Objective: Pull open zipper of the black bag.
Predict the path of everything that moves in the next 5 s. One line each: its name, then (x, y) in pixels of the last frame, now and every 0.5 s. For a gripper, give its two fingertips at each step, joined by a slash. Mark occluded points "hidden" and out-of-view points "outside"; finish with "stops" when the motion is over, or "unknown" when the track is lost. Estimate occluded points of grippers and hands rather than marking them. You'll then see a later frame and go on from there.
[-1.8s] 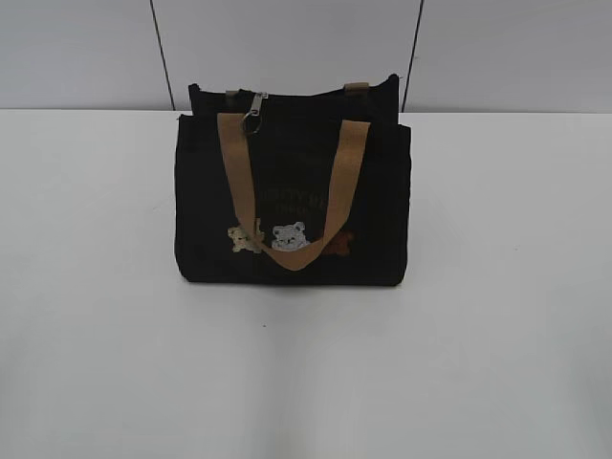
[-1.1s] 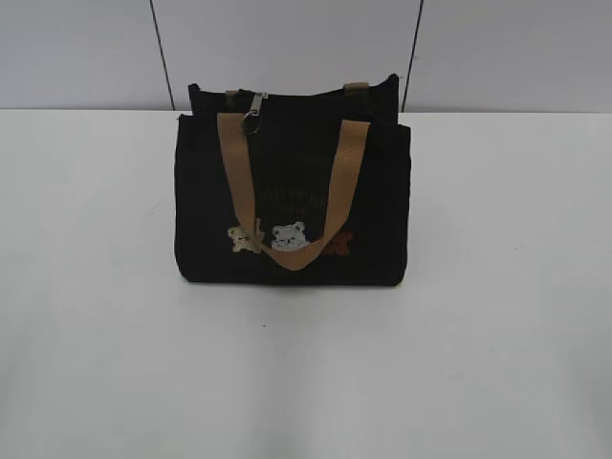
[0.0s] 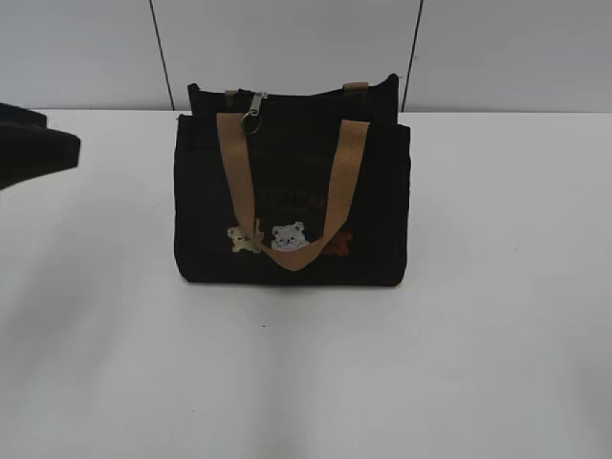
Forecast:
robot's left gripper: (39, 112)/(70, 133) (122, 170)/(147, 196) (165, 189)/(182, 212) (202, 206)/(215, 226) (208, 215)/(209, 216) stops
robot's right gripper: outside outside outside outside outside outside outside (403, 178)/(430, 136) (273, 165)/(300, 133) (240, 153)/(267, 136) (236, 147)/(258, 134)

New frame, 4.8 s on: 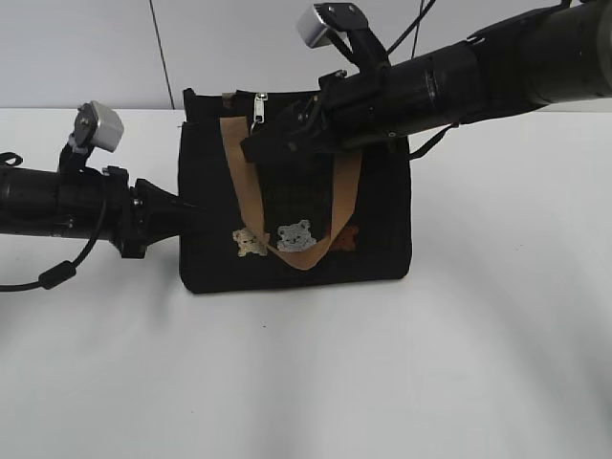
metal zipper pull with ring: (257, 114) (255, 114) (252, 114) (252, 114) (260, 114) (265, 112) (299, 107) (365, 103) (423, 101) (432, 106) hidden
robot's left gripper: (208, 216)/(209, 217) (207, 216)/(208, 217) (207, 216)/(208, 217) (207, 217)/(208, 218) (207, 217)/(208, 218) (208, 214)/(208, 216) (208, 214)/(209, 216) (210, 215)/(211, 216) (208, 216)/(209, 217) (201, 213)/(208, 218) (150, 174)/(173, 184)
robot's right gripper: (241, 152)/(263, 138) (236, 147)/(258, 134) (233, 149)/(254, 135) (230, 152)/(251, 137) (232, 152)/(253, 137) (255, 136)/(258, 134) (280, 121)/(280, 121) (342, 88)/(342, 88) (437, 107)/(437, 107) (430, 108)/(445, 102) (415, 139)/(442, 113)

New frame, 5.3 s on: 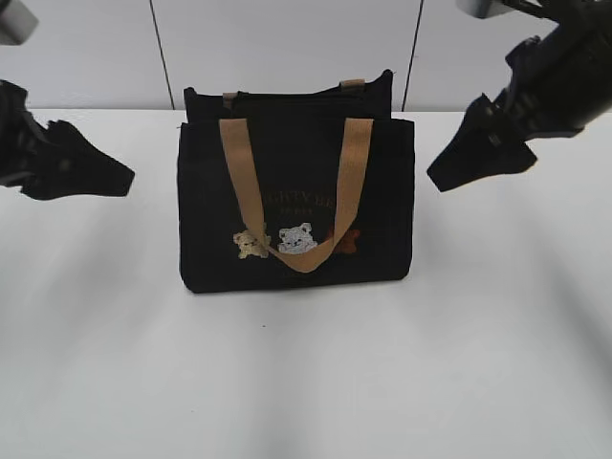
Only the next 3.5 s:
robot's left gripper: (109, 164)/(138, 174) outside/(25, 237) outside stops
robot's right gripper: (428, 177)/(459, 150) (519, 220)/(565, 183) outside/(439, 87) outside stops

